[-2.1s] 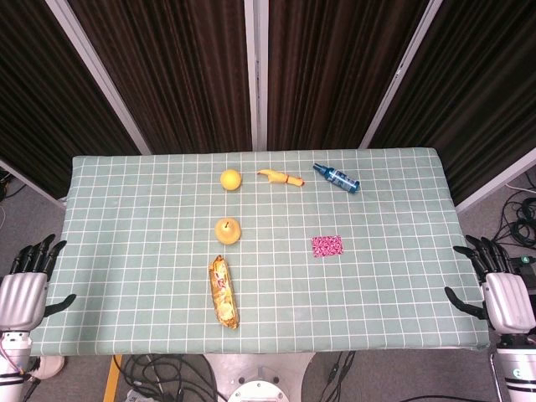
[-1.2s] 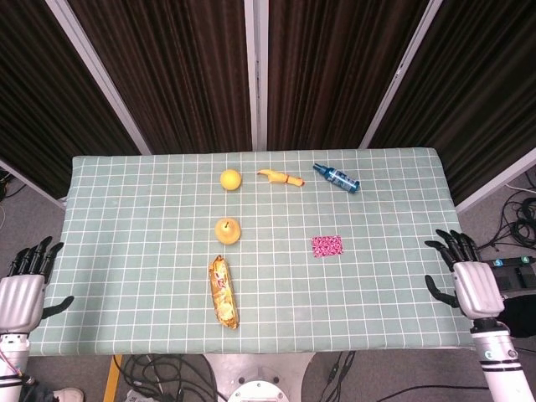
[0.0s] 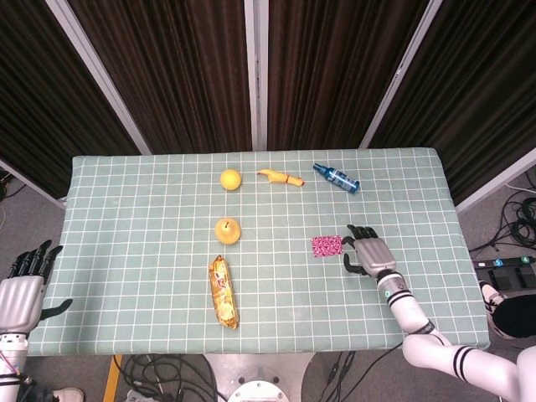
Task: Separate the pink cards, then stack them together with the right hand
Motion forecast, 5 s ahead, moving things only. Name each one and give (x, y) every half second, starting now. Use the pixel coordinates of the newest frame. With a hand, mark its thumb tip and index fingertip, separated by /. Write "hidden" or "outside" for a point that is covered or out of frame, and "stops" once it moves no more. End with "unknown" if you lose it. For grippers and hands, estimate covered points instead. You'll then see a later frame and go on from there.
pink patterned card: (327, 246) (315, 248) (296, 250) (286, 256) stops
pink patterned card: (327, 246) (321, 247) (312, 247) (311, 247) (311, 247) (315, 258) (318, 264) (320, 265) (326, 268) stops
right hand: (346, 254)/(342, 243) (331, 255)/(327, 244) (310, 259)/(306, 247) (306, 260)/(301, 250) (317, 254)/(313, 243) (325, 268)/(320, 257) (324, 276)/(319, 264) (320, 275)/(316, 263) (331, 271)/(326, 255) (335, 257)/(326, 235) (330, 256)/(322, 235)

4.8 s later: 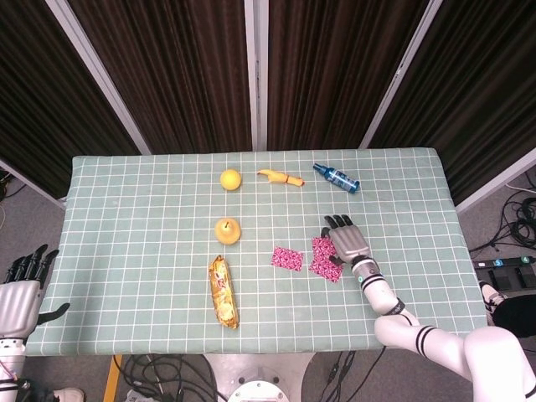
pink patterned card: (327, 246) (327, 245) (327, 244) (327, 244) (320, 241) (298, 253) (289, 258) stops
right hand: (330, 257)/(322, 236) (329, 255)/(322, 234) (328, 254)/(322, 233) (328, 254)/(322, 234) (322, 252)/(316, 230) (300, 264)/(295, 242) (288, 267)/(286, 247) (286, 267)/(285, 248) (286, 267)/(284, 247) (286, 268)/(285, 248) (291, 267)/(289, 242)

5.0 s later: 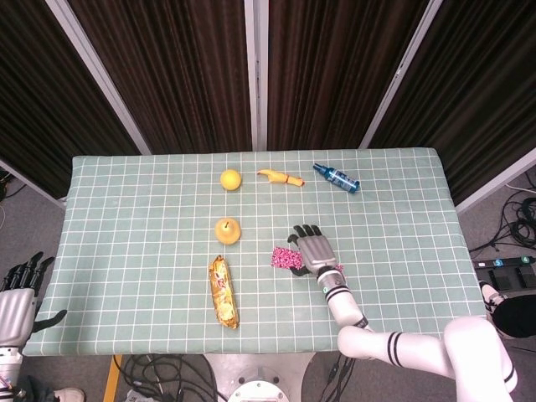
pink patterned card: (326, 268) (326, 268) (326, 268) (325, 268) (327, 268) (317, 258) (299, 258) (287, 259) stops
right hand: (291, 267)/(289, 242) (312, 274)/(312, 250) (324, 279)/(325, 255) (323, 279)/(324, 255) (327, 279)/(324, 256) (317, 268)/(313, 246) (299, 269)/(295, 247) (287, 269)/(283, 247) (286, 269)/(283, 246) (303, 264)/(299, 237) (361, 252)/(358, 222)

